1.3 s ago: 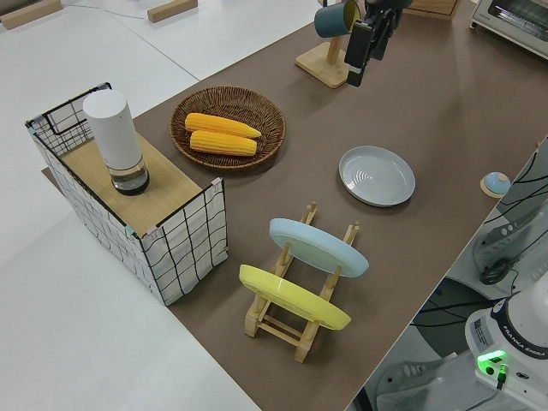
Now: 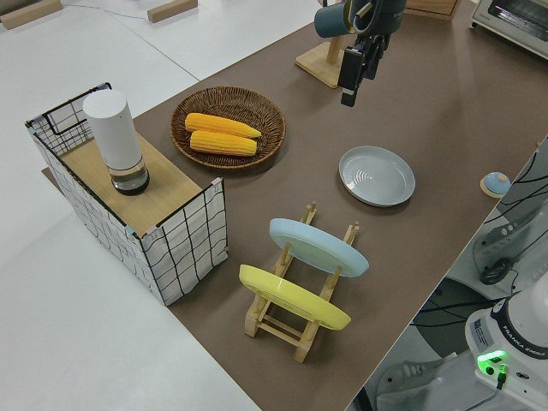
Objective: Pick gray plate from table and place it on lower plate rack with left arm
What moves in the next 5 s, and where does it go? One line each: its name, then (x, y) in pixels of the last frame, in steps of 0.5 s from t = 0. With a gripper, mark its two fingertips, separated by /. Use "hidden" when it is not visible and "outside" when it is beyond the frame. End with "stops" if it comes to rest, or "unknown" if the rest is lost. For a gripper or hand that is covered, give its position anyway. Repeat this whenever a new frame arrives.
gray plate: (377, 176) (377, 176) (377, 176) (377, 176) (377, 176) (377, 176) (376, 175) (369, 170) (360, 166) (354, 172) (348, 177)
black robot gripper: (347, 104)/(369, 78) (345, 137)/(366, 111) (345, 169)/(364, 142) (352, 190)/(369, 163) (355, 201)/(369, 177) (355, 204)/(364, 187) (357, 201)/(361, 193) (354, 192)/(356, 188) (347, 184)/(350, 180) (342, 179)/(344, 175) (336, 175)/(339, 171)

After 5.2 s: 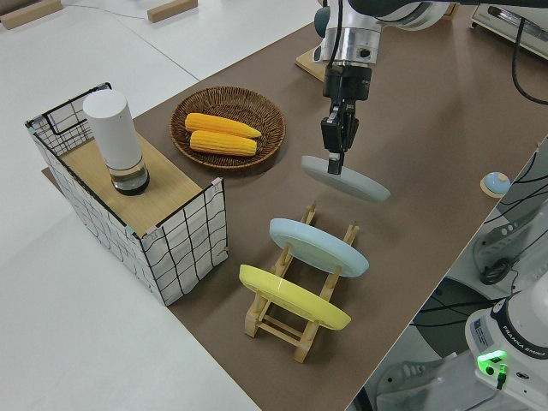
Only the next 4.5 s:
gray plate: (345, 179) (347, 190) (344, 198) (340, 205) (337, 210) stops
black robot gripper: (334, 173)/(337, 169) (336, 175)/(338, 171) (334, 180)/(339, 177) (332, 184)/(339, 183) (331, 184)/(341, 184) (335, 169)/(346, 172) (339, 148)/(349, 139) (339, 131)/(350, 111) (331, 122)/(347, 98) (322, 113)/(344, 85)

